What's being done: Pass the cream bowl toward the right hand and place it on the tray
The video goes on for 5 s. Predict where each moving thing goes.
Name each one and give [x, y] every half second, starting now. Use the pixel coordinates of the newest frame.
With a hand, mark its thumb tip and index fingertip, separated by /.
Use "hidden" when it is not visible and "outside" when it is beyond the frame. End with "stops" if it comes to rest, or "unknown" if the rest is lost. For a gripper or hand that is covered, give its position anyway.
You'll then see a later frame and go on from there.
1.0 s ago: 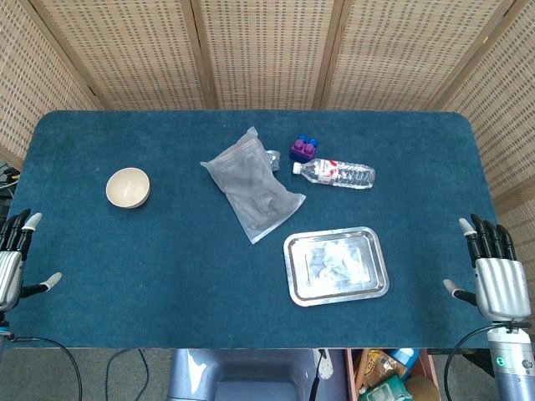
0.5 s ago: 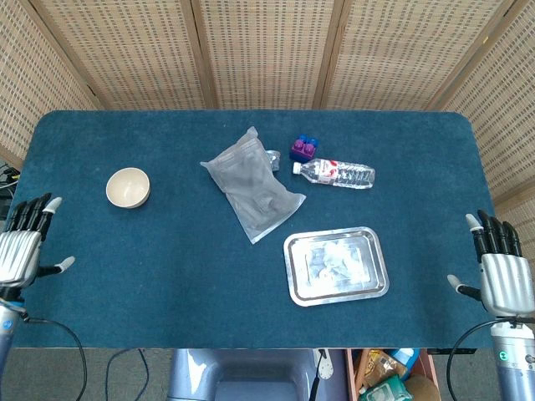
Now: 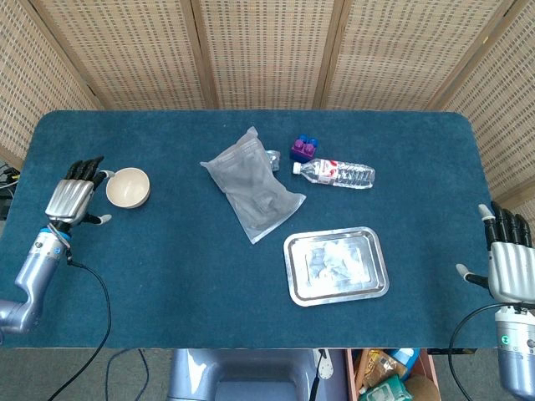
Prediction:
cream bowl: [128, 188] [128, 188] [122, 183] [166, 206] [208, 245] [224, 267] stops
left robot hand: [110, 217]/[113, 174] [120, 216]/[123, 191] [120, 207]/[119, 196] [158, 229]/[160, 218] [193, 265]/[201, 253] [195, 278]/[206, 258] [147, 253]/[159, 199] [93, 240]/[81, 178] [84, 236]/[68, 174] stops
right robot hand: [458, 266]/[481, 206] [460, 265]/[483, 206] [458, 265]/[481, 206] [459, 265]/[482, 206] [462, 265]/[488, 205] [459, 266]/[482, 206] [431, 271]/[435, 211] [354, 289]/[323, 248] [283, 291]/[248, 266] [259, 292]/[227, 273] [244, 287]/[224, 274]

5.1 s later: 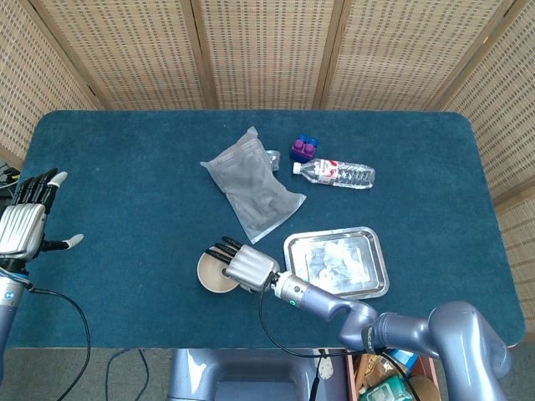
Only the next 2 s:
cream bowl: [221, 269] [241, 256] [315, 253] [335, 258] [340, 260]
left robot hand: [82, 236]/[66, 174] [85, 238]/[70, 175] [91, 241]/[80, 179] [95, 244]/[86, 182] [92, 247]/[82, 184]
right robot hand: [241, 285]/[224, 274] [263, 272]/[247, 260] [336, 271]/[321, 258] [354, 278]/[338, 263] [372, 282]/[351, 250]

